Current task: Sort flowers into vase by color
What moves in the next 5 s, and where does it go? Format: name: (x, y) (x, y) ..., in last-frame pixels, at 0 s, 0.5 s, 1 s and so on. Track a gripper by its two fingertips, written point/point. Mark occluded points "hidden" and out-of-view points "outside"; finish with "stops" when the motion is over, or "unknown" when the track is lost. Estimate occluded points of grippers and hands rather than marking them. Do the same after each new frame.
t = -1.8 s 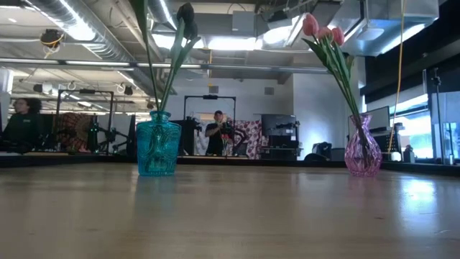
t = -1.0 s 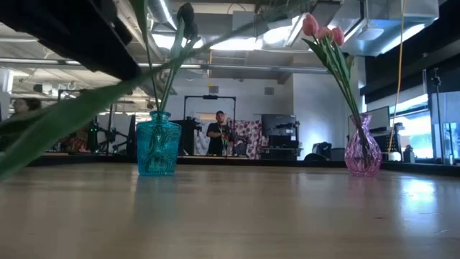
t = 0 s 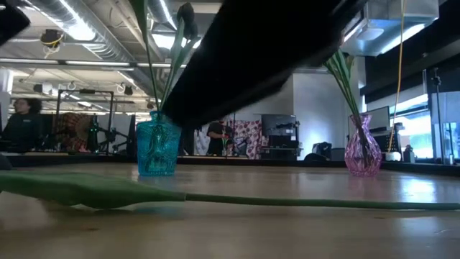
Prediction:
black tulip with green stem: (176, 196) (174, 198) (172, 198) hidden hidden hidden hidden hidden hidden (155, 5) (171, 14)
right gripper: (180, 126)/(164, 112) (167, 175)/(156, 163) (161, 212)/(153, 201) outside outside outside outside outside outside outside outside

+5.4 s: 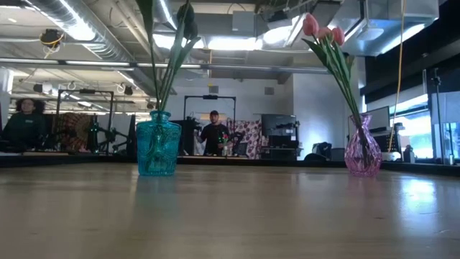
black tulip with green stem: (183, 22) (182, 35) (181, 42) (176, 55) (171, 66) (172, 65) (172, 65) (170, 66) (169, 68) (171, 67) (175, 67)
black tulip with green stem: (152, 52) (153, 52) (155, 52) (150, 52) (145, 52) (141, 52) (139, 52) (141, 51) stops

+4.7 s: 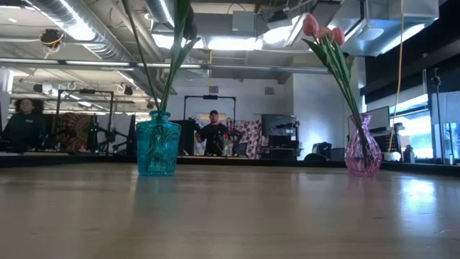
black tulip with green stem: (172, 66) (176, 68) (178, 68) (178, 68) (178, 68) (179, 68) (179, 68) (186, 71) (193, 73) stops
black tulip with green stem: (142, 50) (143, 47) (157, 46) (164, 49) (165, 52) (165, 53) (165, 55) (173, 62) (180, 69) stops
blue glass vase: (158, 145) (157, 145) (155, 145) (155, 145) (155, 145) (155, 145) (155, 145) (162, 145) (168, 145) stops
left gripper: outside outside outside outside outside outside (190, 48)/(180, 47) (195, 57)/(185, 57) (201, 65)/(190, 67) (184, 55)/(157, 64) (167, 44)/(124, 61)

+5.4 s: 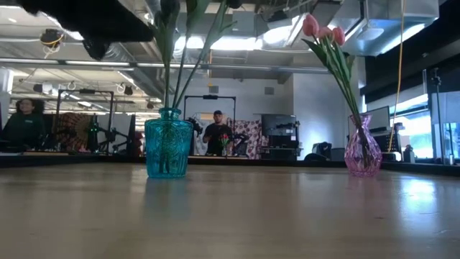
left gripper: (153, 35)/(97, 59) (143, 37)/(95, 67) (132, 38)/(93, 75) (121, 42)/(88, 81) (114, 50)/(82, 86) (110, 47)/(83, 88) (111, 50)/(83, 89) (111, 49)/(83, 89) (113, 43)/(81, 89) (118, 53)/(79, 90) (117, 56)/(81, 83)
right gripper: outside outside outside (359, 0)/(371, 13) (376, 4)/(384, 50) (357, 53)/(385, 79) (364, 61)/(388, 86) (367, 66)/(388, 88) (364, 70)/(388, 89) stops

